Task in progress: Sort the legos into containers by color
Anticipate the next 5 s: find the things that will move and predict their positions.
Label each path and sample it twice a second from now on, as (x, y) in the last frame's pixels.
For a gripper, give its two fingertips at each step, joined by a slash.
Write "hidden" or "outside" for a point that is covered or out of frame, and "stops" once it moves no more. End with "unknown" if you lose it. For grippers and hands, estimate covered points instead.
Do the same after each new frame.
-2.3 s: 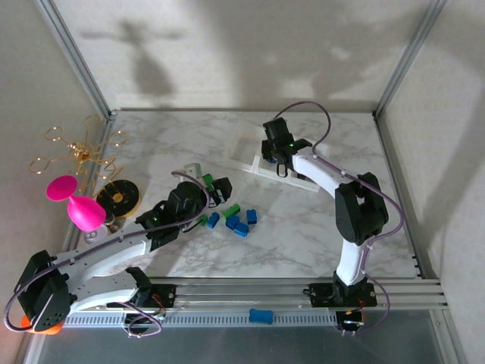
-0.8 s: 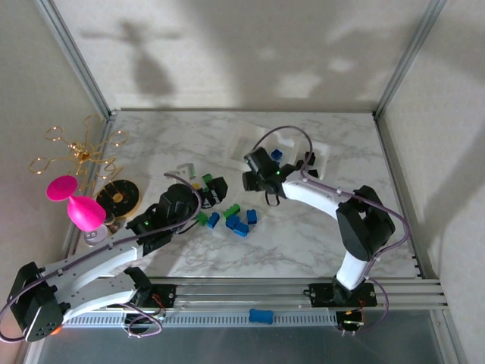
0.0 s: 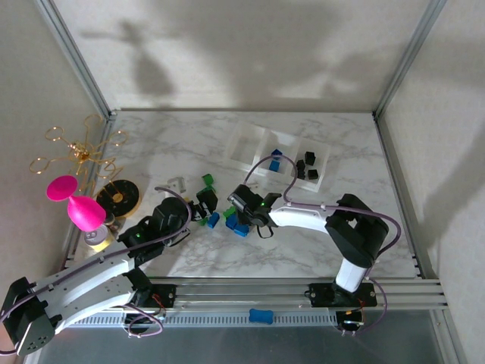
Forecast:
robot's left gripper: (188, 198)/(211, 191) (189, 199)/(211, 192) (190, 197)/(213, 191) (198, 187)/(222, 181) (205, 181)/(229, 176) (206, 182)/(229, 177) (202, 181)/(225, 176) (189, 192)/(212, 186) (184, 198)/(207, 190) stops
robot's right gripper: (243, 215)/(257, 213) (247, 215)/(255, 214) (248, 205)/(256, 204) (269, 159)/(277, 160) (274, 148)/(283, 149) (271, 142)/(282, 143) (257, 168)/(270, 167) (239, 208)/(254, 205) (233, 227)/(249, 221) (232, 236)/(242, 231) (235, 234)/(243, 230)

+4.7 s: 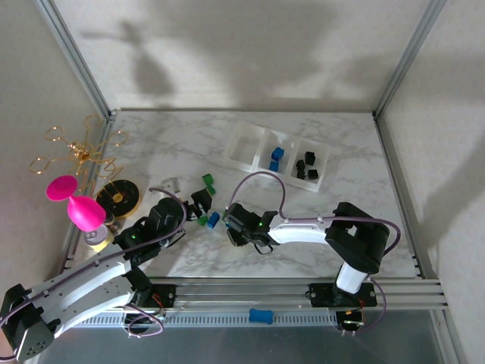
robot's left gripper: (181, 198)/(204, 191) (181, 198)/(205, 191) (187, 194)/(211, 186) (192, 191)/(216, 184) (192, 190)/(215, 183) (192, 190)/(215, 183) (185, 191)/(208, 183) (177, 198)/(199, 190) stops
robot's right gripper: (234, 235)/(242, 231) (237, 224)/(245, 221) (264, 176)/(272, 176) (269, 160)/(277, 160) (267, 157)/(278, 157) (266, 149)/(279, 150) (241, 192)/(256, 189) (224, 218)/(242, 215) (223, 222)/(243, 219) (236, 223)/(251, 221) (237, 221)/(247, 219)

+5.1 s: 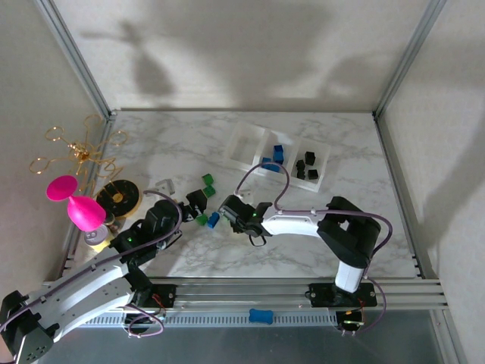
robot's left gripper: (176, 200)/(199, 191) (180, 199)/(203, 190) (195, 188)/(218, 182) (197, 186)/(221, 180) (195, 184)/(217, 178) (181, 194)/(204, 186) (167, 201)/(189, 191) stops
robot's right gripper: (238, 220)/(246, 219) (256, 187)/(264, 187) (269, 150)/(277, 151) (269, 144)/(281, 145) (253, 157)/(268, 156) (222, 205)/(238, 201) (207, 224)/(222, 221) (205, 219)/(219, 216) (213, 218)/(223, 216) (215, 218)/(221, 217) (220, 201)/(227, 200)

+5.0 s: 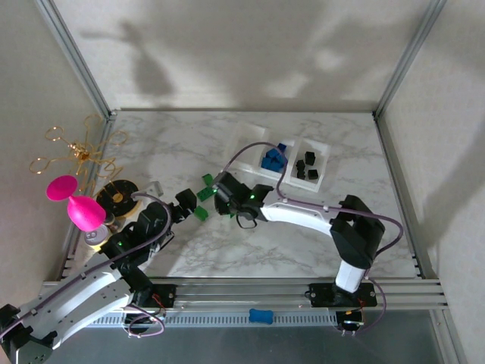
robot's left gripper: (165, 202)/(188, 191) (177, 196)/(200, 186) (190, 191)/(213, 183) (189, 193)/(213, 184) (185, 205)/(208, 194) (193, 213)/(213, 205) (193, 216)/(209, 210) (201, 207)/(209, 205) (209, 182)/(217, 180) (231, 148)/(239, 147) (236, 145)/(248, 144)
robot's right gripper: (220, 201)/(226, 201) (267, 157)/(273, 158) (269, 145)/(278, 146) (267, 146)/(280, 147) (255, 183)/(273, 182) (250, 192)/(272, 189) (251, 192)/(273, 189) (252, 190)/(274, 188) (261, 177)/(285, 181) (277, 164)/(299, 172) (277, 163)/(300, 171)

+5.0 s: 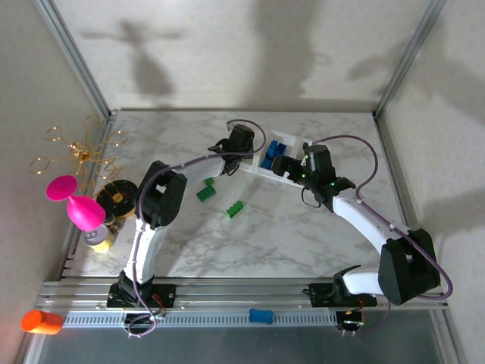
long green lego brick: (235, 209) (235, 209) (235, 209) (235, 209) (235, 209) (237, 203) (245, 172) (251, 150) hidden (244, 149) (244, 149)
robot's left gripper: (236, 145)/(248, 144) (231, 149)/(243, 148) (226, 183)/(241, 185) (226, 202)/(241, 206) (228, 210)/(237, 213) (230, 209)/(236, 211) (242, 172)/(248, 173) (248, 143)/(253, 143) (247, 142)/(254, 142) (240, 139)/(249, 139) (206, 169)/(219, 167)
robot's right gripper: (277, 163)/(300, 171) (274, 165)/(297, 170) (268, 188)/(289, 190) (268, 196)/(289, 197) (269, 195)/(290, 197) (269, 195)/(290, 196) (268, 181)/(289, 184) (271, 175)/(292, 180) (271, 175)/(293, 180) (270, 171)/(292, 174) (256, 187)/(277, 188)

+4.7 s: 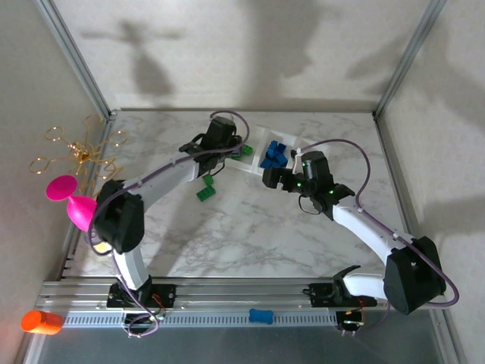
wide green lego brick: (206, 193) (206, 193) hidden hidden hidden hidden hidden hidden (250, 140) stops
robot's left gripper: (228, 142)/(237, 142) (198, 181)/(214, 179) (195, 187)/(215, 186) (201, 195)/(217, 195) (204, 197)/(213, 197) (212, 182)/(220, 182) (232, 150)/(240, 150) (236, 142)/(247, 141) (223, 146)/(235, 145) (204, 172)/(220, 169) (200, 178)/(217, 173)
robot's right gripper: (265, 175)/(287, 177) (255, 189)/(275, 191) (255, 189)/(275, 190) (255, 190)/(275, 192) (254, 189)/(275, 191) (262, 182)/(282, 185) (267, 172)/(287, 178) (270, 169)/(290, 175) (263, 175)/(283, 178) (246, 185)/(266, 187) (244, 186)/(264, 188)

